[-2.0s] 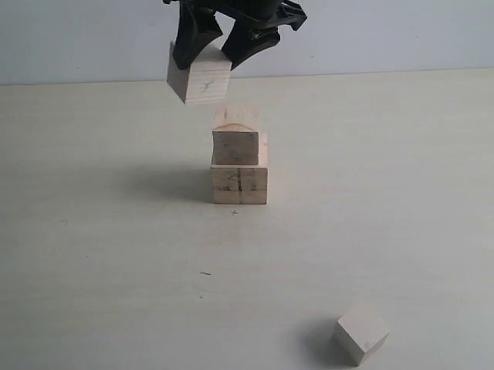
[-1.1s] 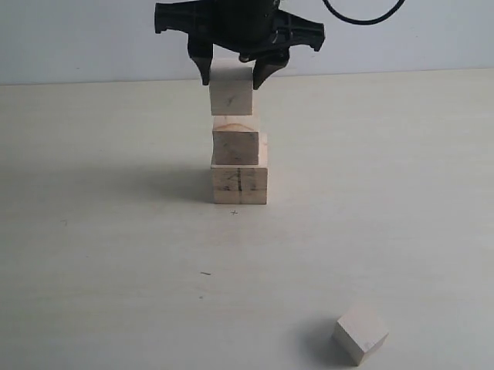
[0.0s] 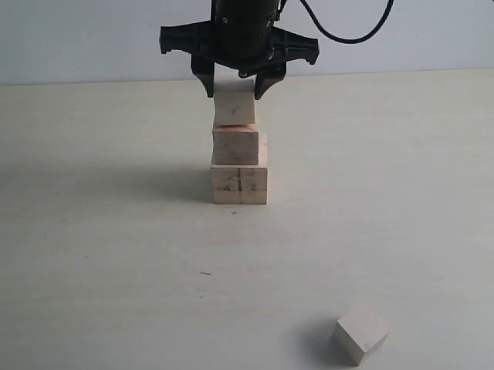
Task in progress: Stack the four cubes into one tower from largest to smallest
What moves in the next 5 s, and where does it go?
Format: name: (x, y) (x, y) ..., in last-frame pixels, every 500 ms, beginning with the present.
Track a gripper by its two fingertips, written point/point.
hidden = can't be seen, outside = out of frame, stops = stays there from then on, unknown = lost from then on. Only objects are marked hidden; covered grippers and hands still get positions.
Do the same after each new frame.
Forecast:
robot's right gripper: (213, 93)/(257, 96) (210, 94)/(254, 98) (209, 95)/(253, 98) (215, 94)/(259, 97) (215, 95)/(258, 98) (214, 97)/(257, 101) (214, 97)/(257, 101) (212, 99)/(259, 102) (208, 94)/(255, 99) (211, 80)/(261, 85) outside

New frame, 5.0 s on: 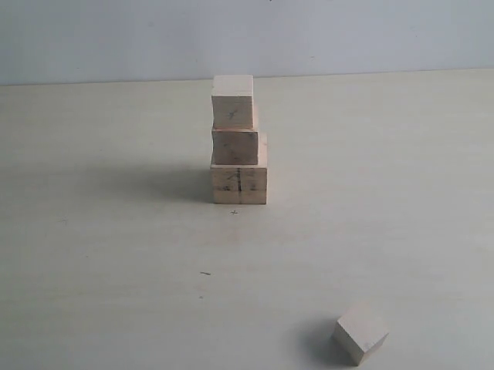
smallest wooden cube: (360, 334) (360, 334) (360, 334) (360, 334) (360, 334) (294, 167) (237, 35) (215, 39) hidden hidden (200, 35)
robot's right gripper: outside (404, 188)/(404, 188) (354, 305)/(392, 287) (328, 323)/(372, 296) (337, 336)/(369, 318) (304, 240)/(342, 230) outside/(238, 9) (200, 32)/(237, 35) outside outside (178, 28)/(218, 30)

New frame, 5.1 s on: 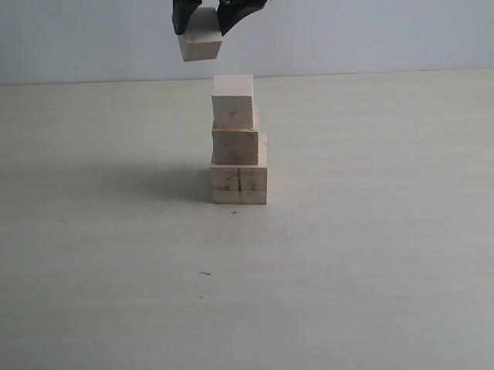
smallest wooden cube: (200, 35) (233, 65) (238, 69) (235, 70) (233, 66) (233, 66) (232, 67) (230, 69) (228, 69) (230, 65) (239, 59)
robot's right gripper: (180, 34)/(219, 36) (218, 47)/(258, 46) (218, 65)/(257, 65) (209, 64)/(247, 68) (212, 61)/(250, 65) (212, 61)/(250, 65) (212, 61)/(250, 65) (210, 61)/(252, 65) (203, 53)/(245, 54) (207, 69)/(247, 66) (210, 68)/(246, 66)

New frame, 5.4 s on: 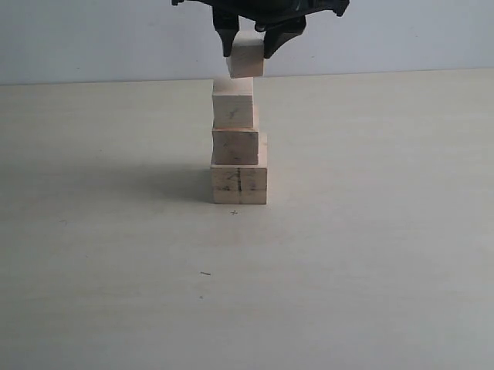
smallest wooden cube: (246, 55) (240, 60) (235, 66) (239, 67) (236, 67) (233, 65) (234, 69) stops
robot's right gripper: (225, 53)/(264, 55) (215, 60)/(252, 65) (215, 63)/(252, 68) (219, 63)/(256, 68) (217, 65)/(255, 68) (215, 63)/(253, 67) (214, 65)/(252, 70) (215, 67)/(253, 71) (214, 71)/(252, 75) (205, 77)/(254, 81) (208, 55)/(260, 61)

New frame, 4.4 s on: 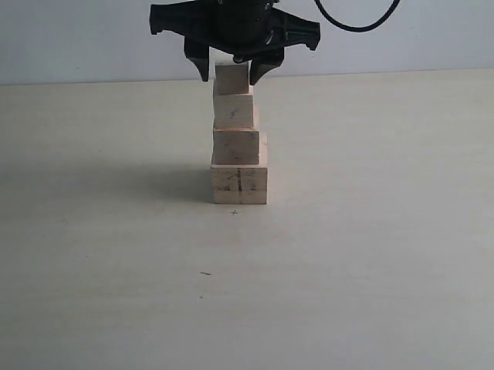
robot's right gripper: (206, 77)/(253, 81) (207, 72)/(257, 76) outside (492, 8)/(492, 8) outside outside outside outside stops

